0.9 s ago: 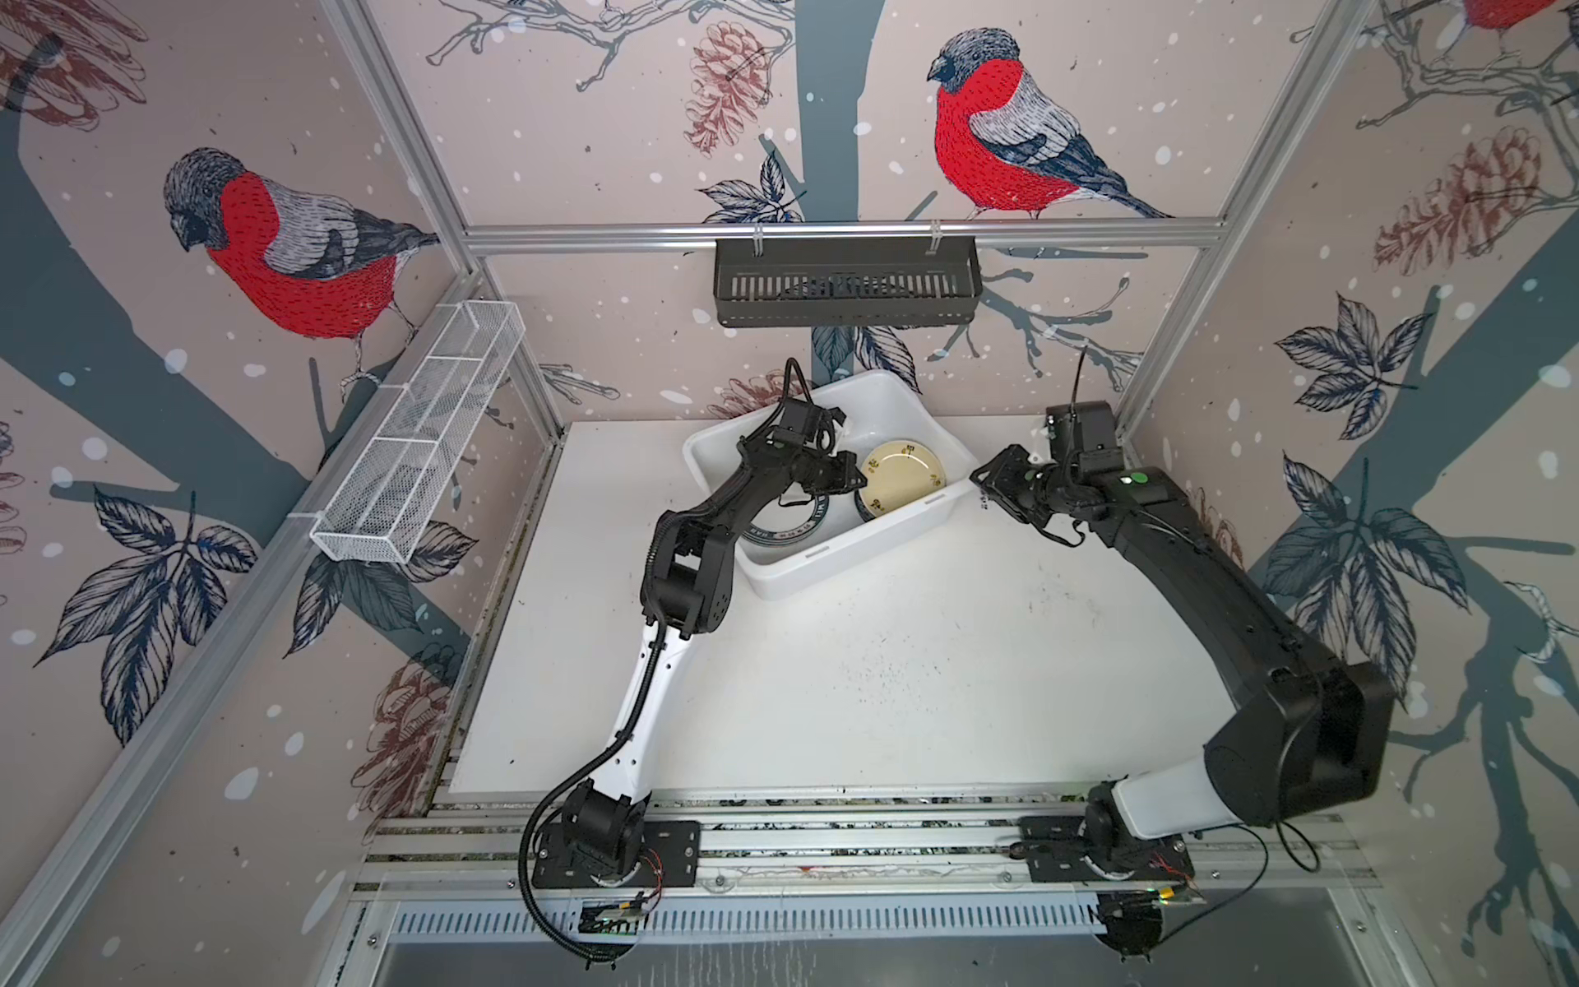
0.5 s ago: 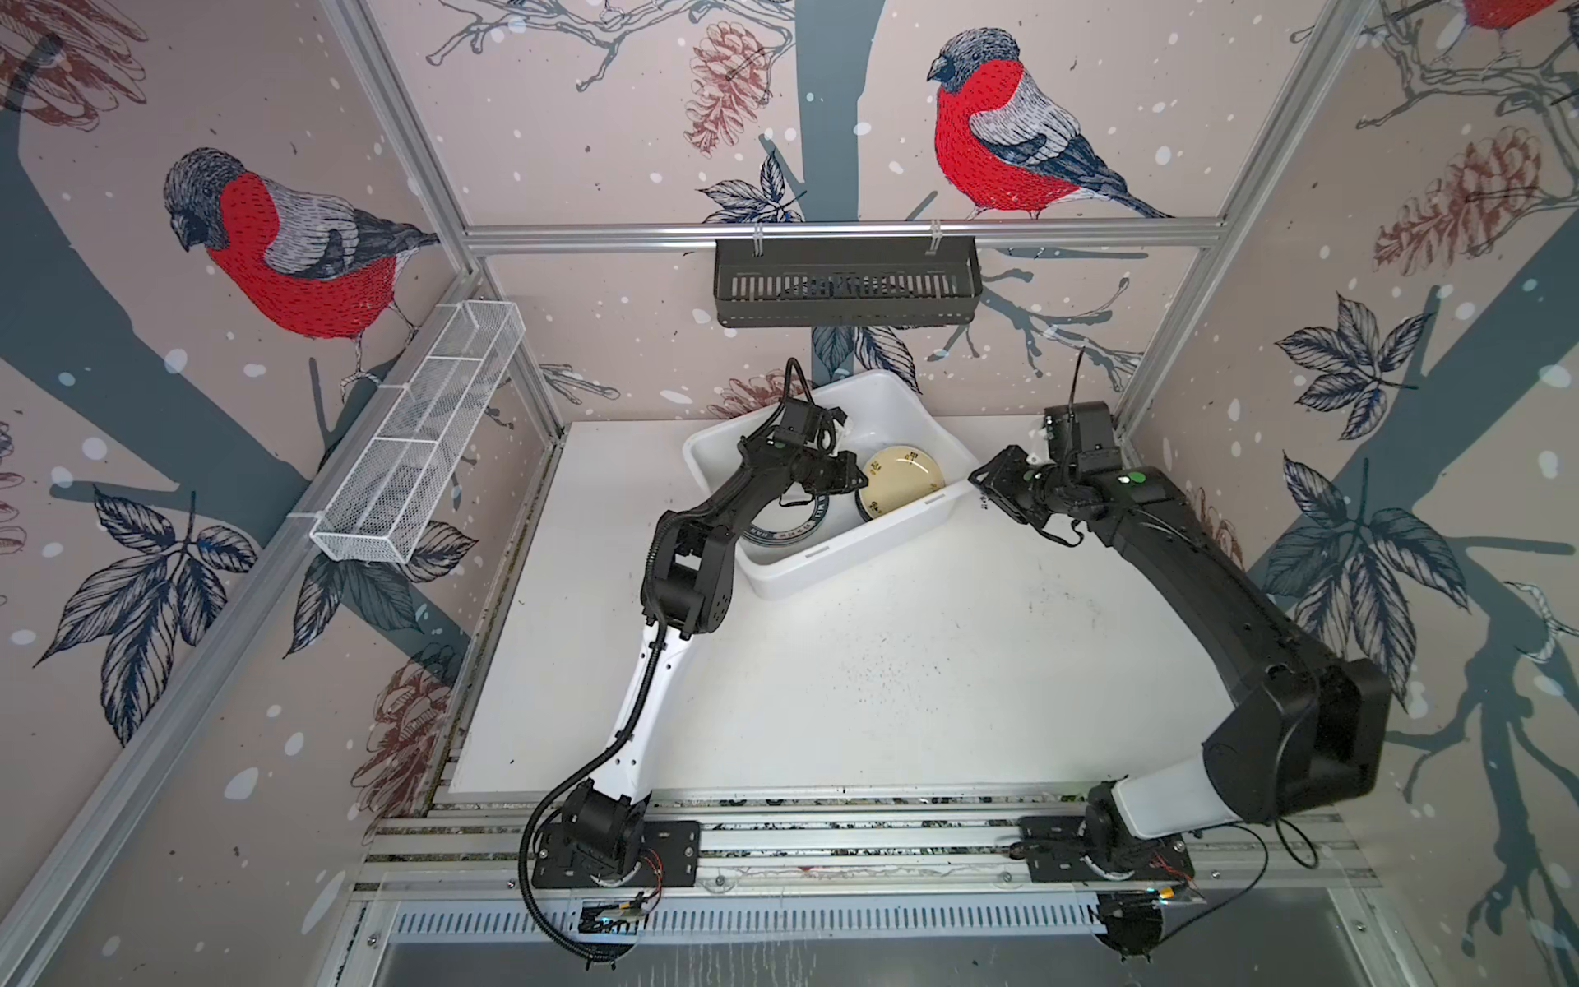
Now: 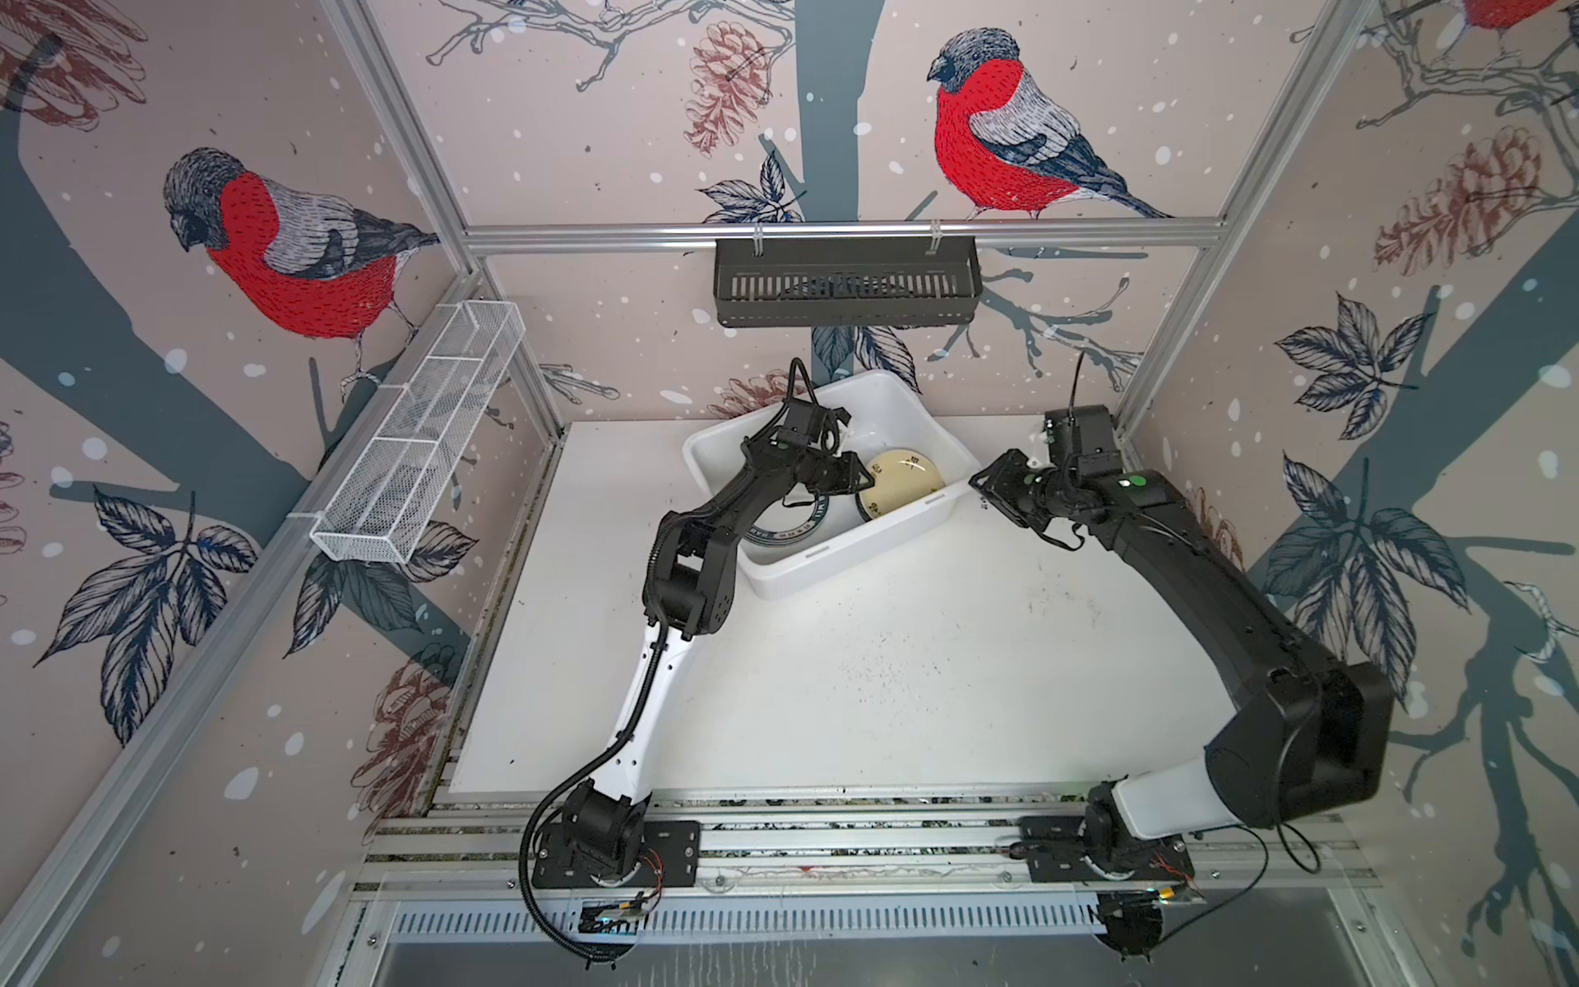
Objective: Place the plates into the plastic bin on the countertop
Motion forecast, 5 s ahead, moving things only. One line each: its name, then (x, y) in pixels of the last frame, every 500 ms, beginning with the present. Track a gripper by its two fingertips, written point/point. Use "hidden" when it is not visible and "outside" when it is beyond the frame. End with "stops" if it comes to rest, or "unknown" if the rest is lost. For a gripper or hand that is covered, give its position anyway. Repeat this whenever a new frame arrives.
robot's left gripper: (866, 483)/(875, 482) (865, 484)/(877, 482) (858, 481)/(873, 479) (849, 475)/(867, 472) (853, 480)/(870, 477) (857, 484)/(874, 481) (848, 465)/(865, 462) (814, 426)/(834, 427) (783, 454)/(805, 456) (735, 410)/(771, 419) (637, 459)/(694, 466)
robot's right gripper: (971, 478)/(986, 492) (973, 481)/(988, 495) (970, 479)/(984, 493) (963, 476)/(978, 490) (961, 475)/(976, 488) (961, 474)/(975, 488) (963, 463)/(979, 478) (994, 442)/(1012, 458) (1016, 441)/(1033, 458) (1061, 446)/(1080, 467) (1053, 467)/(1097, 498)

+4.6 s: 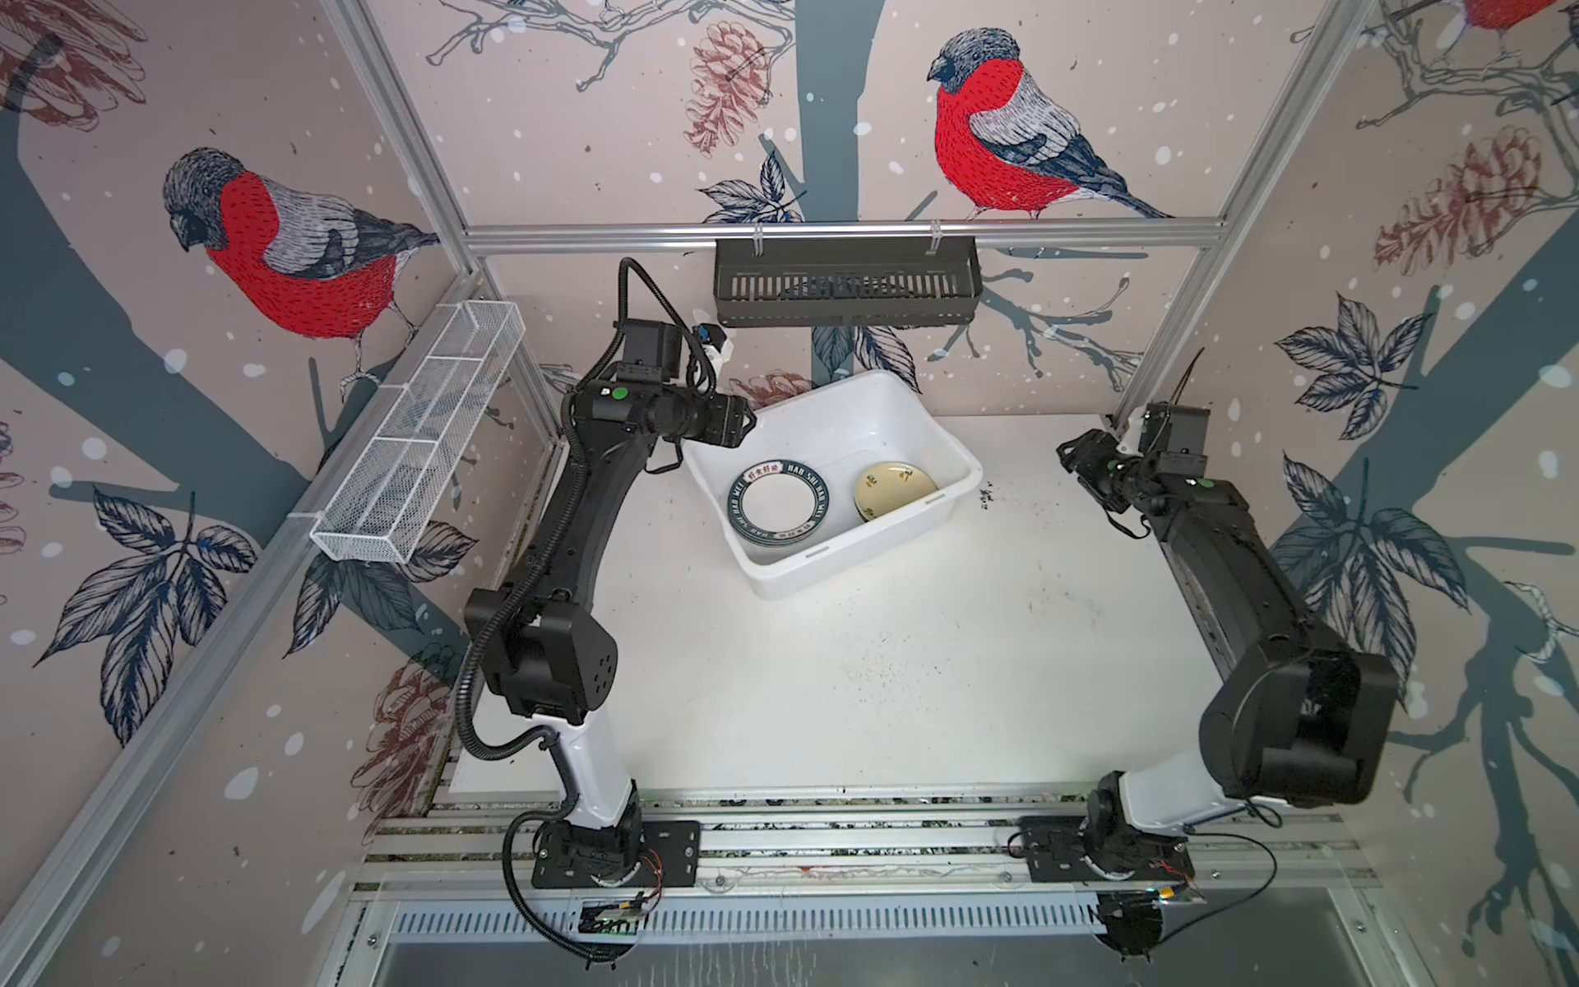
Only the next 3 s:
robot's left gripper: (717, 414)/(755, 422) (609, 485)/(676, 487) (583, 550)/(648, 538) (597, 573)/(661, 568) (608, 570)/(669, 566) (606, 568)/(667, 562) (611, 553)/(671, 549)
robot's right gripper: (1062, 445)/(1083, 468) (1055, 475)/(1102, 503) (1090, 507)/(1150, 532) (1091, 569)/(1151, 596) (1083, 558)/(1144, 580) (1072, 548)/(1132, 567) (1054, 541)/(1114, 554)

